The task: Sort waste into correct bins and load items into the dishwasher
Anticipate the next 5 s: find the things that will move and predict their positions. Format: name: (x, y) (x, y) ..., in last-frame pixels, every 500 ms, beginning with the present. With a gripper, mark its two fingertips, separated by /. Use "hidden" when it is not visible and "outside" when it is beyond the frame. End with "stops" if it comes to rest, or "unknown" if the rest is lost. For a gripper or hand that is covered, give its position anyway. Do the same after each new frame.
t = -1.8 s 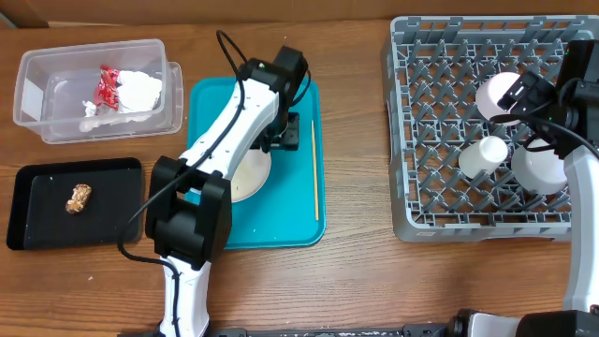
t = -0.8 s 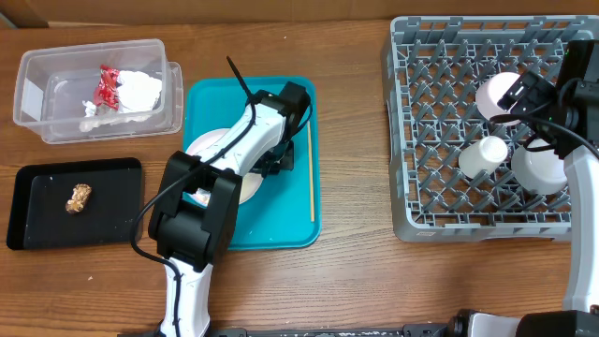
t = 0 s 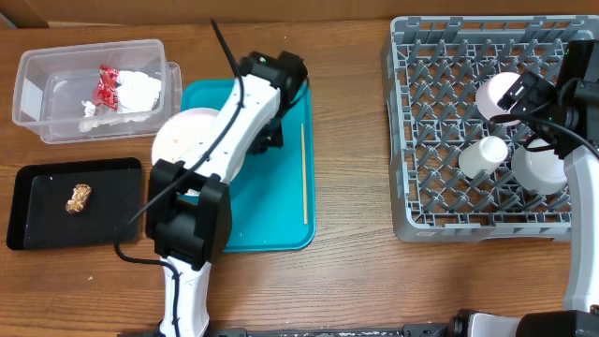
pale pink plate: (197, 152) (135, 143) (101, 152) (92, 163) (89, 171) (104, 166) (84, 169) (87, 159) (90, 148) (94, 144) (92, 163)
white rice: (202, 159) (141, 151) (109, 161) (97, 178) (91, 194) (108, 194) (95, 211) (95, 208) stops
robot's left gripper: (241, 150)/(241, 150) (176, 125)/(176, 124) (136, 125)/(136, 125) (118, 133)/(119, 133) (107, 133)/(108, 133) (110, 127)/(111, 127) (80, 134)/(80, 134) (82, 124)/(82, 124) (78, 120)/(78, 120) (81, 116)/(81, 116) (77, 134)/(77, 134)

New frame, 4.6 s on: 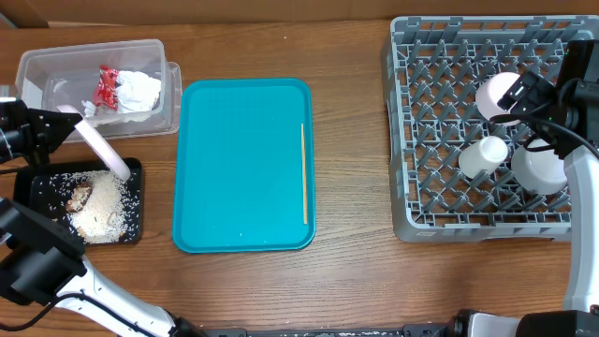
pale pink plate: (95, 143) (92, 168) (95, 162) (97, 157) (231, 139) (246, 145) (255, 156) (252, 159) (250, 162) stops
robot's left gripper: (81, 118)/(81, 118) (74, 137)/(74, 136) (76, 138)/(76, 137) (104, 126)/(104, 126) (267, 124)/(267, 124) (289, 145)/(289, 145) (286, 146)/(296, 146) (251, 126)/(284, 122) (117, 122)/(161, 96) (101, 129)/(144, 98) (102, 129)/(144, 98)
robot's right gripper: (514, 95)/(558, 129) (514, 95)/(558, 129) (514, 95)/(558, 129) (514, 95)/(558, 129) (514, 95)/(558, 129) (514, 95)/(558, 129) (514, 95)/(558, 129) (514, 95)/(558, 129) (468, 61)/(499, 91) (298, 117)/(338, 118) (275, 159)/(312, 162)

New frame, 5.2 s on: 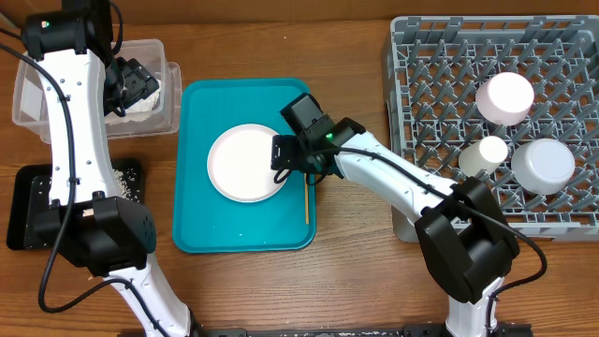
pale pink plate: (249, 163) (249, 163) (249, 163) (249, 163) (252, 159) (265, 142) (279, 125) (391, 75) (473, 41) (471, 45) (463, 52)
robot's right gripper: (274, 158)/(308, 163) (265, 173)/(295, 180) (270, 177)/(296, 186) (274, 184)/(287, 188) (282, 184)/(288, 186) (293, 181)/(294, 181) (315, 148)/(315, 148) (449, 78)/(449, 78) (530, 60)/(530, 61) (504, 70)/(505, 70) (496, 75)/(496, 75)

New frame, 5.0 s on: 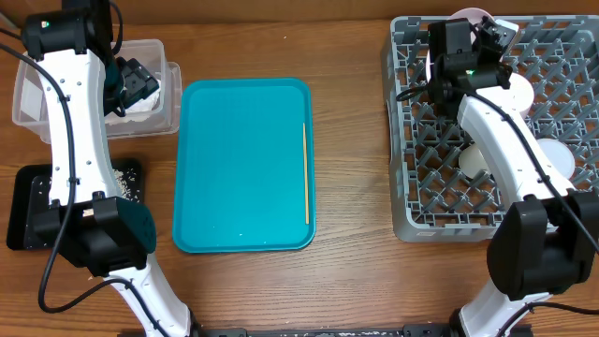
pale pink plate: (463, 52) (469, 62) (465, 66) (464, 66) (463, 65) (451, 61) stops
robot's right gripper: (496, 75)/(496, 75) (465, 75)/(499, 87) (479, 53)/(497, 60) (519, 53)/(519, 53) (520, 67)/(520, 67) (493, 73)/(493, 73) (462, 38)/(472, 47) (304, 126)/(336, 129) (279, 173)/(307, 170) (280, 174)/(307, 172) (290, 176)/(297, 176)

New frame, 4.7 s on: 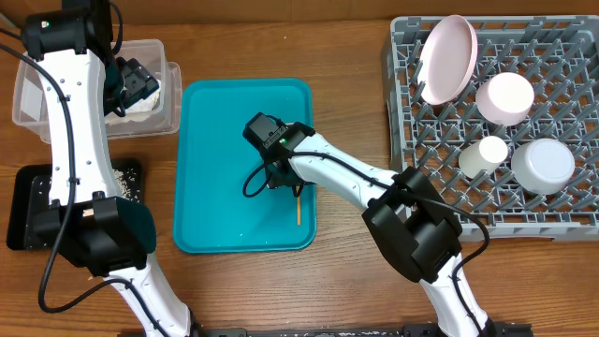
wooden chopstick: (298, 174) (293, 177) (316, 116) (358, 96) (400, 75) hidden hidden hidden hidden hidden hidden
robot's right gripper: (281, 177)/(307, 175) (295, 179)/(296, 179) (321, 102)/(322, 102) (433, 35)/(433, 35) (413, 54)/(423, 56) (416, 72)/(426, 75) (421, 106)/(430, 108) (391, 184)/(452, 184) (385, 199)/(444, 200) (364, 177)/(419, 176) (359, 170)/(413, 163)

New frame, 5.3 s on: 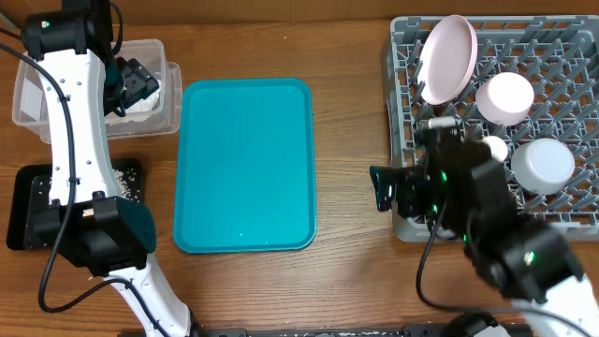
robot's right gripper: (372, 172)/(421, 165) (371, 204)/(410, 190) (395, 203)/(434, 191) (423, 192)/(465, 187) (426, 190)/(469, 187) (434, 187)/(477, 188) stops

